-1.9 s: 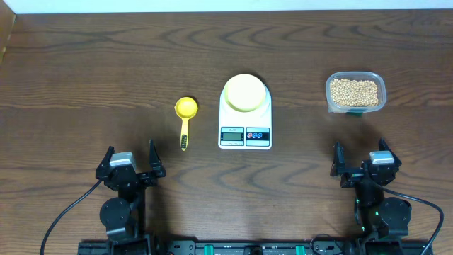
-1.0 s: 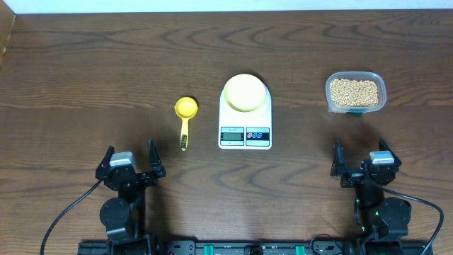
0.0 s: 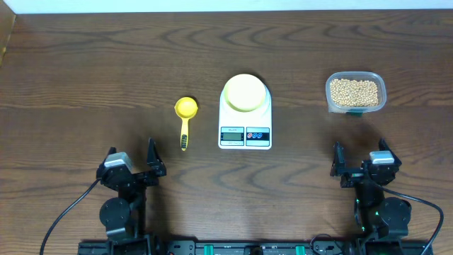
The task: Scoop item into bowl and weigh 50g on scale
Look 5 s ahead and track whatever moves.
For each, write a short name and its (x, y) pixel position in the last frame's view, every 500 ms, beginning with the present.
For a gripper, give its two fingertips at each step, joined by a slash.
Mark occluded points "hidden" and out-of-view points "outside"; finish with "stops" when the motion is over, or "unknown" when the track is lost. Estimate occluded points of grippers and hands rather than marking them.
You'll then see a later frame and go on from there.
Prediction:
robot's left gripper: (116, 147)/(151, 141) (109, 129)/(146, 121) (130, 123)/(159, 107) (154, 125)/(159, 122) (168, 130)/(188, 127) (175, 126)/(195, 124) (172, 122)/(201, 121) (179, 122)/(195, 121) (176, 118)/(192, 117) (178, 120)/(186, 119) (178, 120)/(187, 119)

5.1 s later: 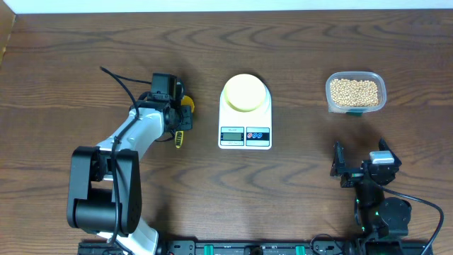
yellow measuring scoop: (183, 114) (180, 113) (163, 82) (166, 77) (170, 72) (175, 71) (182, 72) (191, 73) (206, 75) (222, 74) (226, 73)
robot's left gripper: (179, 120)/(185, 119) (179, 118)/(181, 118) (166, 87)/(168, 85) (171, 85)/(172, 83) (173, 84)/(174, 82) (183, 72)/(183, 70) (191, 75)/(190, 72) (190, 74)/(190, 72) (210, 79)/(210, 77) (230, 77)/(230, 74) (230, 77)/(230, 74)
robot's right gripper: (337, 143)/(378, 141) (337, 143)/(378, 141) (337, 143)/(378, 141) (337, 143)/(378, 141) (329, 143)/(369, 135) (336, 123)/(377, 114) (313, 75)/(344, 69) (269, 83)/(278, 81) (235, 86)/(252, 80) (230, 88)/(248, 83) (228, 87)/(245, 83)

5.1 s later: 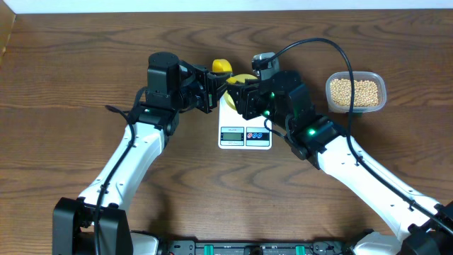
yellow measuring scoop: (226, 73) (228, 73) (232, 72) (251, 67) (290, 74) (331, 82) (366, 88) stops
robot's left gripper: (231, 77)/(231, 75) (233, 78)/(233, 76) (235, 79)/(235, 75) (230, 77)/(241, 57) (224, 72)/(242, 61) (223, 75)/(242, 65) (223, 76)/(242, 67) (222, 77)/(242, 68) (222, 77)/(243, 70) (225, 86)/(240, 82) (224, 110)/(245, 112)
robot's right gripper: (230, 87)/(243, 83) (233, 84)/(238, 82) (236, 83)/(236, 83) (259, 71)/(259, 71) (344, 72)/(344, 72) (375, 85)/(375, 85) (366, 88)/(366, 88) (363, 91)/(363, 91) (353, 85)/(381, 86) (354, 68)/(390, 70) (354, 68)/(390, 70)

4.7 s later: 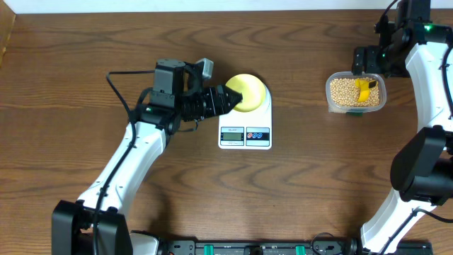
robot's left gripper: (225, 101)/(241, 98) (234, 126)/(255, 136) (243, 159)/(264, 182) (250, 145)/(265, 173) (249, 144)/(259, 174) (247, 150)/(251, 180) (249, 145)/(249, 176) (251, 145)/(248, 176) (250, 139)/(248, 170) (250, 135)/(248, 166) (251, 129)/(250, 160)

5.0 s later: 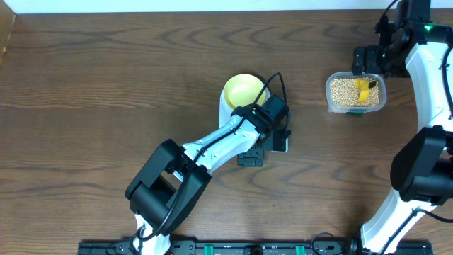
robot's left gripper: (251, 129)/(250, 160) (248, 135)/(245, 166) (253, 147)/(250, 178) (231, 100)/(246, 134) (193, 102)/(218, 127) (193, 102)/(218, 127) (193, 102)/(218, 127) (193, 102)/(218, 126) (189, 101)/(215, 125) stops

